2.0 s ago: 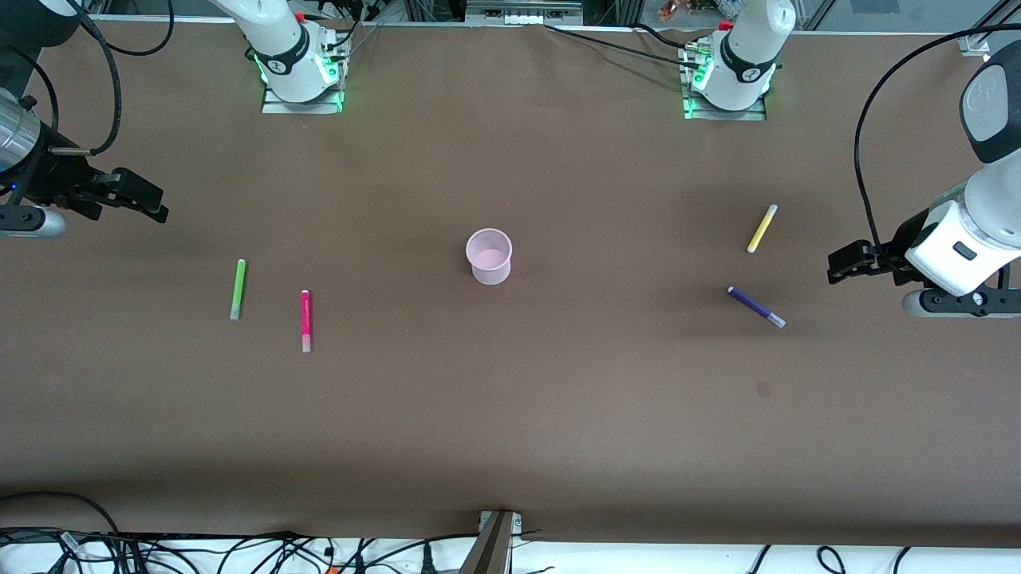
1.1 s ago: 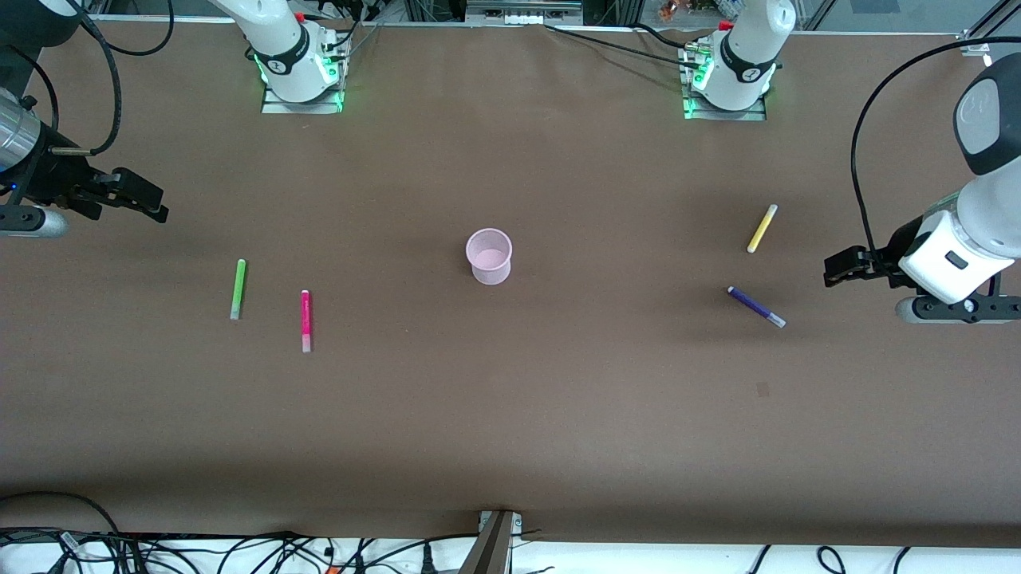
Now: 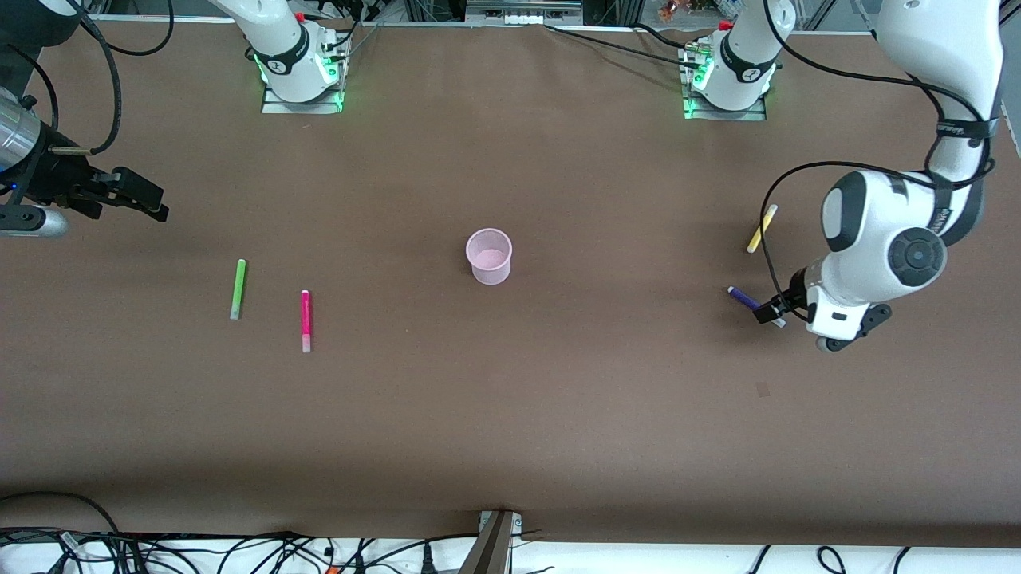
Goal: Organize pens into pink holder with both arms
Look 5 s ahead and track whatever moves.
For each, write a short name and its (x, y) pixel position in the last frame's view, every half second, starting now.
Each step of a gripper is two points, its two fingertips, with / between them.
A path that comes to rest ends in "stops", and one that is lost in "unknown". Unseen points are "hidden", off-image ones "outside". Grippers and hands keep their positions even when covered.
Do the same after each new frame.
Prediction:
purple pen: (756, 306) (756, 306) (756, 306) (756, 307) (741, 308) (688, 287) (634, 265) (554, 230) (485, 219) (467, 224) (470, 227)
robot's left gripper: (757, 313)/(793, 289) (734, 307)/(766, 283) (731, 301)/(754, 284) (728, 303)/(746, 289) (731, 300)/(737, 296) (723, 304)/(730, 299) (634, 265)/(641, 260) (532, 205)/(539, 201) (460, 200)/(468, 196) (449, 205)/(456, 201) (453, 208)/(460, 204)
robot's right gripper: (102, 213)/(163, 216) (102, 213)/(163, 216) (102, 213)/(163, 216) (101, 213)/(162, 216) (107, 213)/(168, 215) (113, 218)/(173, 220) (161, 250)/(216, 251) (240, 274)/(285, 275) (271, 288)/(310, 289) (293, 301)/(320, 302) (297, 301)/(317, 302)

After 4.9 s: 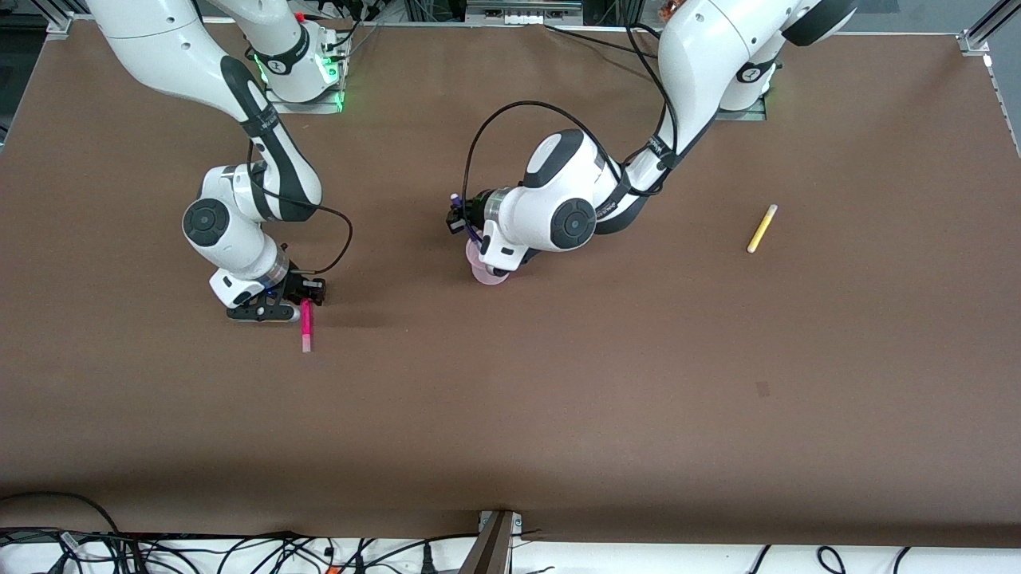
purple pen: (469, 226) (474, 231) (483, 245) (485, 248) (486, 250) (487, 250) hidden hidden hidden hidden hidden
pink pen: (306, 320) (308, 320) (305, 320) (335, 300) (367, 278) (431, 268) (482, 277) (503, 271) (507, 268) (506, 261) (505, 255)
robot's left gripper: (452, 207)/(459, 203) (456, 211)/(463, 207) (462, 219)/(474, 211) (498, 247)/(538, 227) (608, 279)/(658, 264) (737, 292)/(799, 291) (783, 278)/(846, 280) (789, 273)/(851, 275) (802, 263)/(863, 266) (814, 249)/(875, 256) (847, 249)/(909, 253)
robot's right gripper: (297, 301)/(318, 302) (300, 301)/(315, 301) (303, 300)/(310, 300) (316, 284)/(323, 285) (357, 255)/(363, 259) (449, 249)/(452, 258) (503, 265)/(503, 274) (528, 263)/(528, 271) (532, 259)/(531, 268) (530, 252)/(530, 261) (527, 241)/(527, 250)

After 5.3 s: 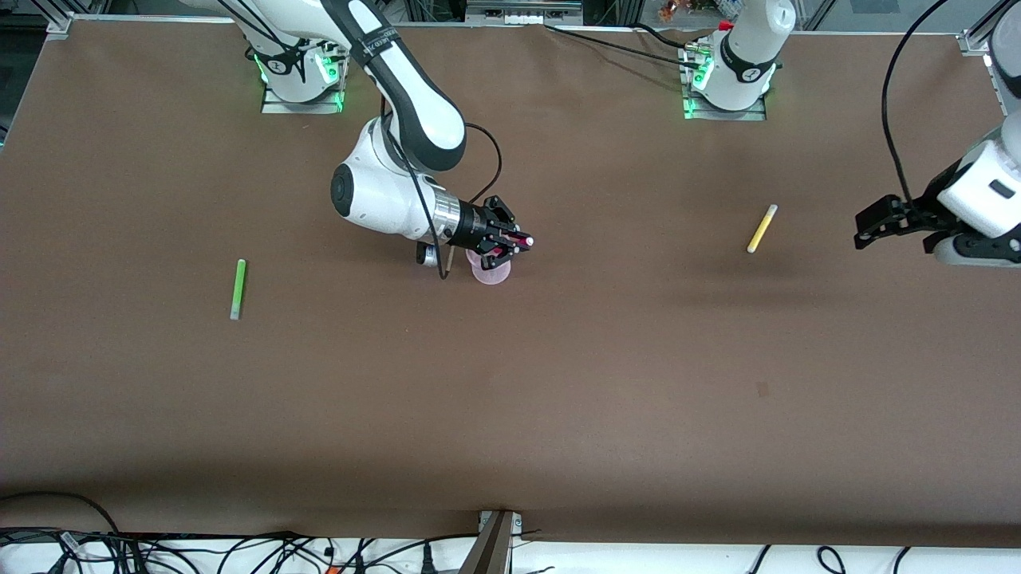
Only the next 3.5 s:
robot's left gripper: (859, 243)/(922, 246) (846, 243)/(908, 247) stops
robot's right gripper: (525, 239)/(525, 248) (523, 240)/(523, 248) (517, 232)/(518, 261) (497, 225)/(506, 266) (429, 229)/(450, 266) (318, 191)/(352, 218) (204, 158)/(250, 170) (136, 176)/(191, 176)

